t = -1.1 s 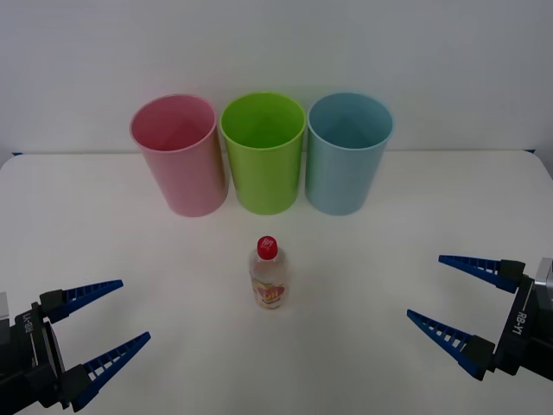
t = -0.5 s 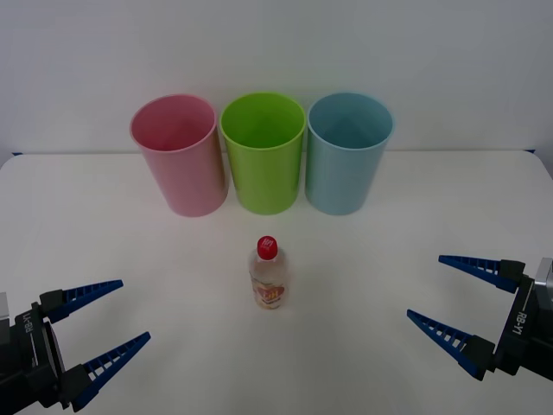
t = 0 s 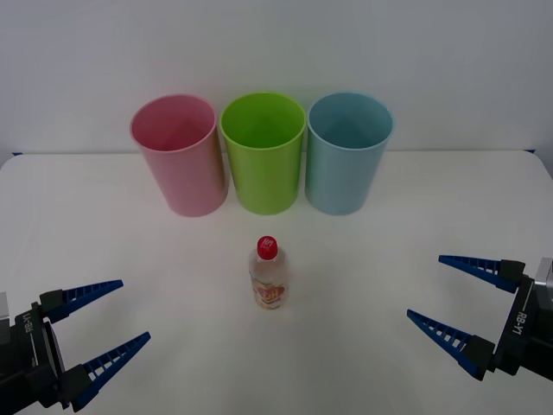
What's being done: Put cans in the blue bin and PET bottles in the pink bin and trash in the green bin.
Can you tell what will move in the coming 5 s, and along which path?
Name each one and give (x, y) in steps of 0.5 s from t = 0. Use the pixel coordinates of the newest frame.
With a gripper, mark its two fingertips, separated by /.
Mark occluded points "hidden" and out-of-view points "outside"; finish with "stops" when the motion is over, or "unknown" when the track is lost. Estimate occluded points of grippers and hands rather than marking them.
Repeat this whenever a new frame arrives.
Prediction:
PET bottle with red cap: (269, 273) (269, 273) (269, 273) (269, 273) (269, 273) (269, 273) (269, 273) (269, 273) (268, 260) (235, 198) (198, 132)
robot's left gripper: (145, 336)/(121, 286) (143, 339)/(118, 289) (163, 351)/(139, 296) (216, 320)/(189, 273) (261, 308)/(231, 263) (289, 299)/(259, 259) (297, 289)/(266, 251) (285, 276)/(276, 265) (286, 261)/(278, 251) (250, 206)/(241, 197) (218, 131)/(207, 124)

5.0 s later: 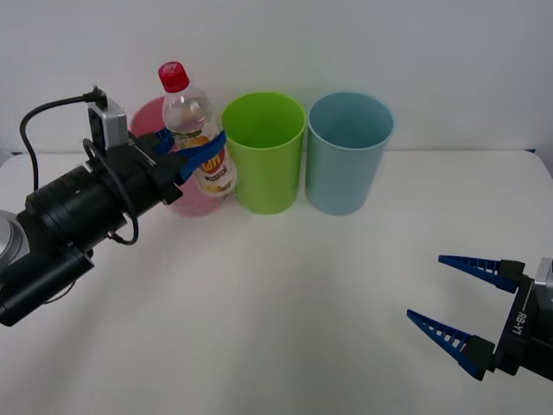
PET bottle with red cap: (198, 132) (161, 71) (158, 47) (151, 43) (165, 103) (181, 177) stops
robot's left gripper: (218, 131)/(207, 124) (176, 60)/(165, 54) (176, 43)/(165, 38) (167, 41)/(156, 37) (180, 44)/(144, 32) (189, 46)/(146, 33) (177, 55)/(141, 37) (149, 108)/(122, 79) (152, 204)/(131, 165) (172, 268)/(151, 219) (168, 308)/(148, 255)

